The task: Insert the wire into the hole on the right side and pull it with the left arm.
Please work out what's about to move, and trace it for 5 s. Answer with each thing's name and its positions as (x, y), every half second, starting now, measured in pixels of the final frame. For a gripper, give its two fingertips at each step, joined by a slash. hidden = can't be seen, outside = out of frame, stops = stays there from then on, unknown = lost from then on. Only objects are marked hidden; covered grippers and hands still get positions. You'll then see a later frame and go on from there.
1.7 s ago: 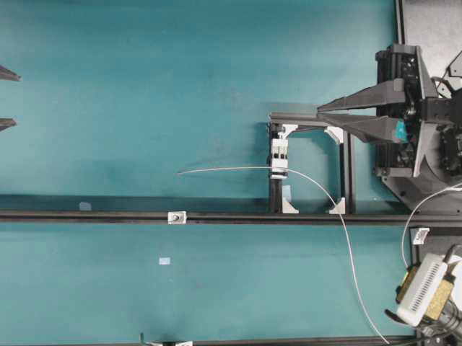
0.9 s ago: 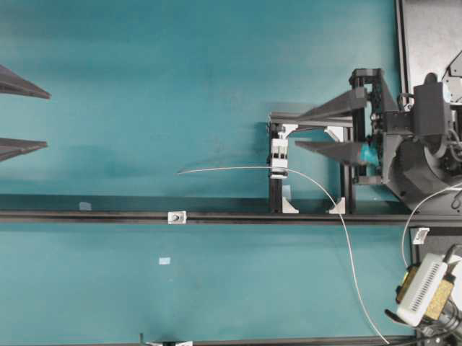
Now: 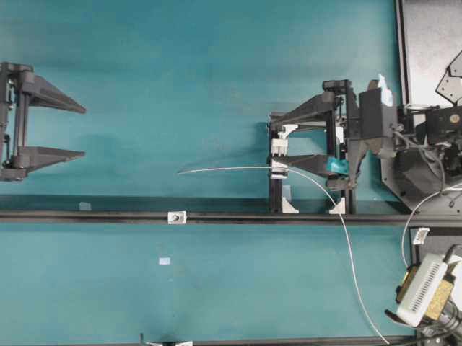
thin white wire: (327, 195) (327, 195) (327, 195) (327, 194) (327, 193) (327, 193) (327, 193) (327, 192) (327, 192) (321, 193) (300, 197)
robot's left gripper: (84, 108)/(82, 158) (94, 113)/(93, 161) (99, 113)/(98, 159) (99, 112)/(98, 159) (99, 112)/(99, 159) (99, 112)/(98, 159) (99, 112)/(99, 159) (99, 112)/(99, 159) (99, 112)/(99, 159) (102, 112)/(101, 159) (105, 111)/(105, 158)
robot's right gripper: (280, 161)/(280, 121) (260, 170)/(260, 132) (236, 175)/(238, 138) (225, 176)/(227, 140) (219, 170)/(222, 140) (218, 169)/(220, 139) (218, 168)/(220, 141) (215, 155)/(215, 154) (215, 155)/(215, 154) (216, 150)/(217, 149) (220, 142)/(220, 141)

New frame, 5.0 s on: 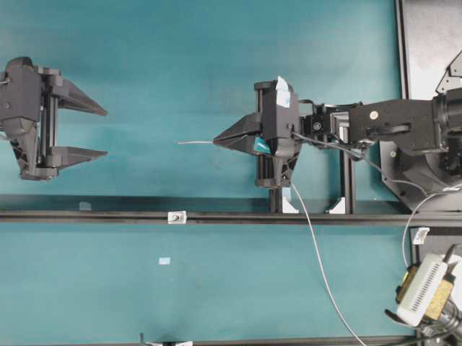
thin white wire: (300, 197) (304, 205) (308, 213) (312, 221) (306, 231) (300, 241) (300, 245) (299, 244) (299, 244) (297, 244) (294, 244)
robot's left gripper: (105, 111)/(105, 158) (107, 110)/(106, 158) (111, 125)/(109, 172) (121, 154)/(113, 201) (137, 172)/(128, 218) (144, 183)/(134, 229) (152, 187)/(141, 232) (159, 189)/(149, 234) stops
robot's right gripper: (220, 142)/(220, 141) (221, 141)/(221, 140) (229, 156)/(229, 155) (235, 184)/(235, 183) (236, 201)/(236, 200) (228, 219)/(228, 219) (232, 223)/(233, 222) (232, 220)/(232, 219) (232, 219)/(232, 218) (229, 221)/(229, 220) (226, 220)/(226, 220)

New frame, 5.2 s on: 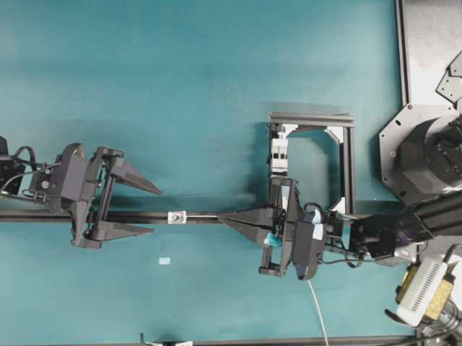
thin white wire: (292, 244) (279, 244) (275, 245) (271, 244) (263, 244) (260, 244) (259, 244) (258, 244) (258, 244) stops
robot's left gripper: (160, 190)/(150, 234) (160, 190)/(150, 235) (161, 190)/(151, 235) (162, 190)/(152, 234) (162, 190)/(152, 235) (162, 190)/(152, 235) (161, 194)/(153, 231) (161, 206)/(157, 223) (160, 215)/(160, 215) stops
robot's right gripper: (225, 219)/(225, 218) (217, 214)/(218, 213) (212, 213)/(212, 213) (208, 214)/(208, 213) (199, 217)/(200, 216) (195, 218)/(195, 217) (193, 217)/(193, 216) (193, 218)/(193, 217) (193, 218)/(193, 217) (193, 218)/(193, 217) (191, 229)/(195, 204)

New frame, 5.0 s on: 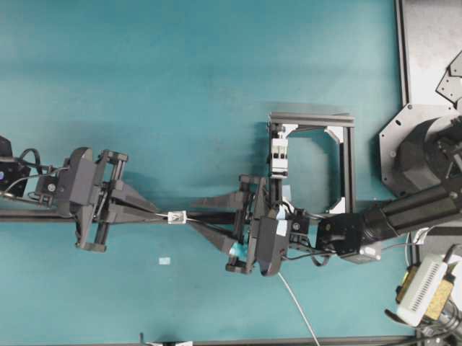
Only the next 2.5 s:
thin white wire: (254, 246) (246, 250) (234, 246) (215, 234) (214, 231) (214, 231)
robot's left gripper: (159, 215)/(159, 215) (159, 215)/(159, 215) (127, 209)/(127, 209) (75, 200)/(75, 200) (63, 200)/(63, 200) (71, 202)/(70, 205)

